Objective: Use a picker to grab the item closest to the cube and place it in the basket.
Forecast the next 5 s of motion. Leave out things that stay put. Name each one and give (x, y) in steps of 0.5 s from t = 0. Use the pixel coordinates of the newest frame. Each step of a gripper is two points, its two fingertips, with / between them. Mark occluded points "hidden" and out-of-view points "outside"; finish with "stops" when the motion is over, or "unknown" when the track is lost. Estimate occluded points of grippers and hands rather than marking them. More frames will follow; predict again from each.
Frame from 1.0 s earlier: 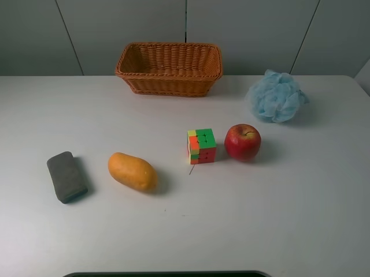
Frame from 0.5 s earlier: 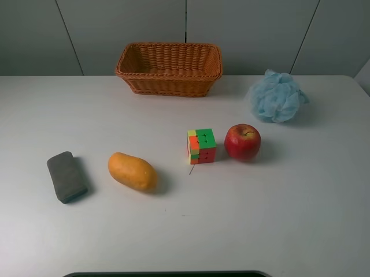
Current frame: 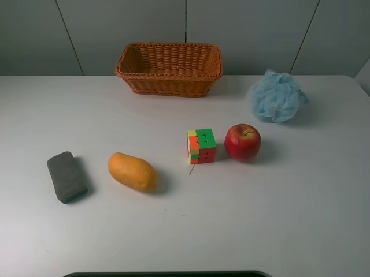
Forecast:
red apple: (243, 142) (243, 142) (243, 142) (243, 142) (243, 142) (243, 142) (243, 143) (242, 145) (247, 129) (222, 101) (196, 72)
black robot gripper: outside outside (324, 54)/(323, 49) (256, 122)/(258, 119) (249, 134)/(254, 124) (241, 145)/(250, 129) (234, 159)/(246, 137) (235, 154)/(245, 137) (240, 139)/(251, 122) (213, 110)/(221, 94) (186, 81)/(192, 65)

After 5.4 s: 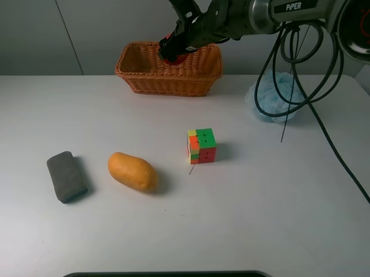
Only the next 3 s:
red apple: (175, 49) (170, 59) (152, 62) (166, 67) (165, 67) stops
black robot gripper: (165, 58)/(168, 43) (166, 60)/(161, 44) (176, 54)/(169, 39) (216, 25)/(213, 21) outside outside outside

